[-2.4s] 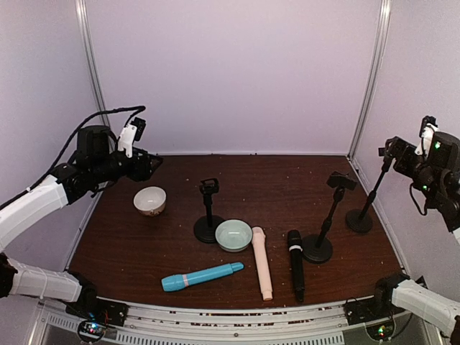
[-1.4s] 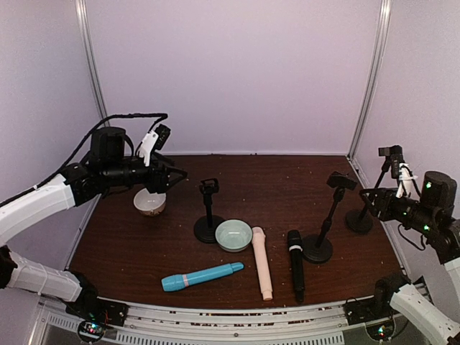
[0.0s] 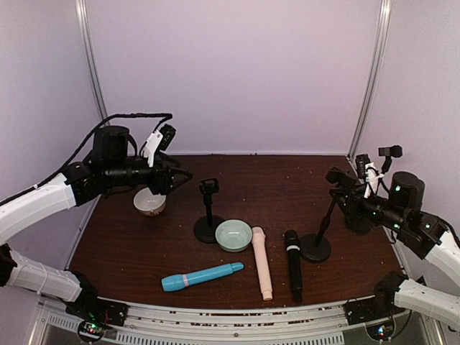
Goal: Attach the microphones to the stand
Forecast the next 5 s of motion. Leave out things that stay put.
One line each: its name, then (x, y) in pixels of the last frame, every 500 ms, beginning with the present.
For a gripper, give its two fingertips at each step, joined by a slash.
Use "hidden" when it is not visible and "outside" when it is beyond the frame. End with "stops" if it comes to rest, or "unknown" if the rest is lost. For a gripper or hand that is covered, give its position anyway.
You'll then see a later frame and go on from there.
black microphone stand: (327, 218) (325, 207) (302, 187) (282, 179) (278, 176) (279, 178) (275, 182) (274, 176) (275, 175) (273, 178) (272, 180)
robot's left gripper: (182, 165)/(192, 177) (202, 182)/(211, 196) (251, 200)/(259, 217) (262, 204)/(269, 217) (260, 202)/(267, 213) (264, 205)/(267, 209) (262, 213)/(265, 217) (264, 208)/(267, 211) (266, 210)/(268, 213) (265, 212)/(268, 215) (268, 201)/(275, 211)
robot's right gripper: (331, 190)/(337, 188) (343, 167)/(348, 165) (319, 145)/(323, 144) (291, 139)/(294, 138) (290, 134)/(293, 134) (289, 134)/(295, 134) (291, 180)/(302, 177) (275, 184)/(283, 181) (270, 183)/(275, 181) (268, 183)/(271, 182) (269, 187)/(272, 186)

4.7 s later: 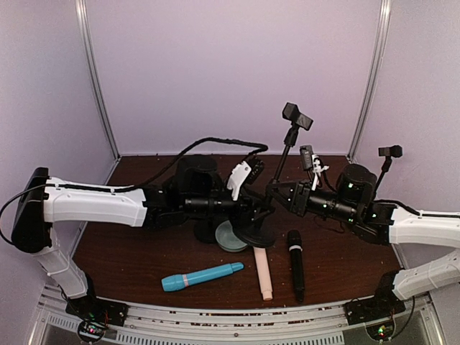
black microphone stand: (272, 180) (273, 180) (272, 180) (269, 180) (267, 180) (261, 183) (254, 196) (252, 196) (255, 203) stops
robot's left gripper: (267, 201)/(274, 211) (269, 203)/(277, 212) (273, 205)/(276, 209) (271, 207)/(272, 211) (273, 220)/(272, 224) (266, 207)/(268, 210) (262, 209)/(264, 213) (260, 207)/(262, 210) (264, 215)/(266, 218) (266, 220)/(267, 223) (265, 207)/(270, 216)
robot's right gripper: (268, 187)/(271, 186) (270, 186)/(273, 185) (269, 187)/(272, 185) (260, 187)/(259, 182) (267, 191)/(261, 177) (258, 193)/(267, 183) (259, 191)/(268, 186) (280, 195)/(289, 191) (268, 188)/(274, 180) (259, 194)/(262, 188) (258, 192)/(260, 189)

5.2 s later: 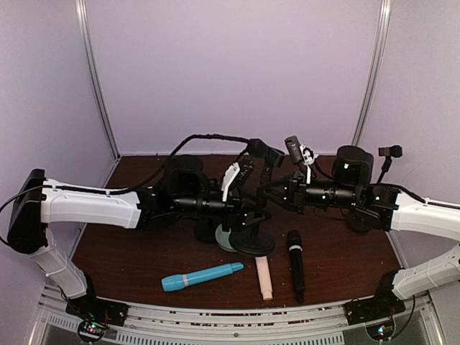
black microphone stand: (258, 201) (259, 195) (254, 192) (252, 193) (254, 196) (251, 193) (250, 193) (253, 198) (250, 197) (251, 202) (252, 206)
robot's left gripper: (266, 206)/(270, 217) (268, 215)/(269, 218) (263, 214)/(264, 217) (261, 211)/(262, 214) (262, 216)/(263, 218) (259, 210)/(260, 212) (260, 212)/(260, 214) (262, 217)/(262, 219) (258, 214)/(259, 215) (259, 222)/(260, 224) (260, 227)/(260, 229)
robot's right gripper: (258, 189)/(260, 186) (260, 183)/(262, 180) (261, 184)/(265, 178) (263, 194)/(273, 184) (247, 197)/(254, 183) (263, 203)/(266, 190) (252, 209)/(259, 193) (248, 203)/(254, 186) (273, 215)/(275, 197) (272, 208)/(276, 195) (258, 202)/(259, 194)

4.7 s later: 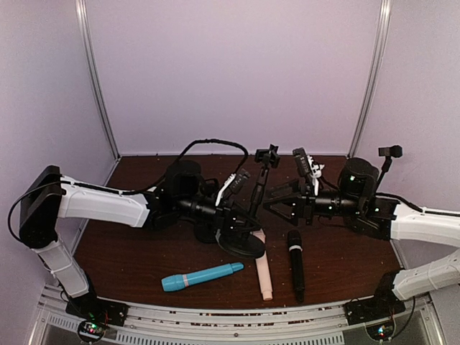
black microphone stand: (252, 205) (252, 206) (253, 200) (254, 202) (254, 203) (260, 204) (271, 197) (276, 192) (272, 196) stops
robot's left gripper: (260, 225)/(260, 227) (260, 227)/(260, 230) (258, 214)/(260, 217) (252, 214)/(255, 218) (262, 226)/(263, 229) (259, 220)/(261, 224) (241, 193)/(255, 211) (241, 201)/(253, 218) (241, 206)/(250, 224) (241, 206)/(250, 225) (217, 219)/(228, 237)
robot's right gripper: (265, 204)/(267, 193) (256, 200)/(257, 194) (255, 190)/(259, 189) (263, 183)/(276, 178) (257, 198)/(263, 190) (258, 194)/(260, 191) (272, 189)/(277, 186) (276, 184)/(281, 182) (271, 187)/(275, 185) (268, 188)/(280, 183) (281, 202)/(296, 196)

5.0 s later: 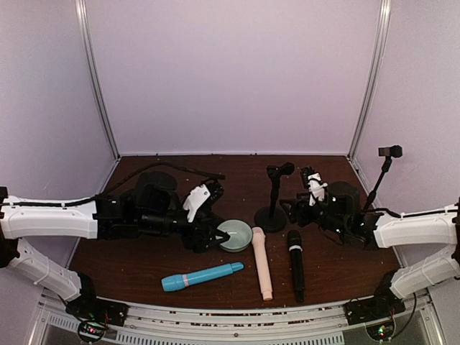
blue microphone: (201, 277) (201, 277) (201, 277) (202, 277) (210, 279) (216, 284) (216, 290) (219, 275) (247, 195) (244, 180) (241, 165)
robot's left gripper: (217, 219)/(228, 237) (176, 255)/(189, 271) (163, 272)/(177, 288) (172, 277)/(183, 292) (180, 288)/(188, 299) (195, 293)/(200, 303) (188, 302)/(191, 311) (188, 244)/(192, 274) (212, 167)/(228, 190) (243, 143)/(248, 152) (244, 130)/(247, 135)
robot's right gripper: (281, 202)/(296, 196) (275, 240)/(288, 227) (269, 265)/(279, 249) (259, 271)/(267, 256) (260, 278)/(266, 260) (245, 299)/(248, 266) (242, 301)/(242, 279) (248, 286)/(249, 272) (259, 230)/(262, 221) (251, 215)/(253, 207) (248, 214)/(253, 197)

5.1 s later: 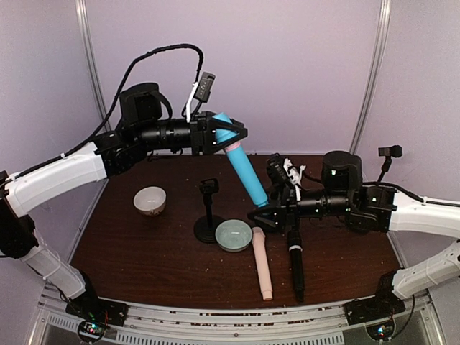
blue microphone: (241, 162) (244, 172) (254, 165) (284, 150) (315, 146) (320, 150) (318, 154) (317, 154) (315, 155) (311, 160) (306, 167)
robot's left gripper: (243, 129)/(246, 133) (248, 139)/(251, 143) (250, 140)/(253, 144) (244, 145)/(250, 163) (264, 153)/(269, 174) (270, 164)/(274, 182) (270, 165)/(275, 182) (272, 169)/(277, 185) (274, 169)/(278, 183) (276, 174)/(278, 182) (268, 179)/(269, 187)
robot's right gripper: (249, 215)/(254, 199) (248, 219)/(253, 206) (249, 212)/(253, 204) (284, 186)/(288, 180) (309, 182)/(314, 178) (316, 185)/(323, 181) (313, 188)/(320, 185) (312, 188)/(319, 184) (311, 188)/(318, 185) (308, 189)/(315, 186) (302, 199)/(309, 195)

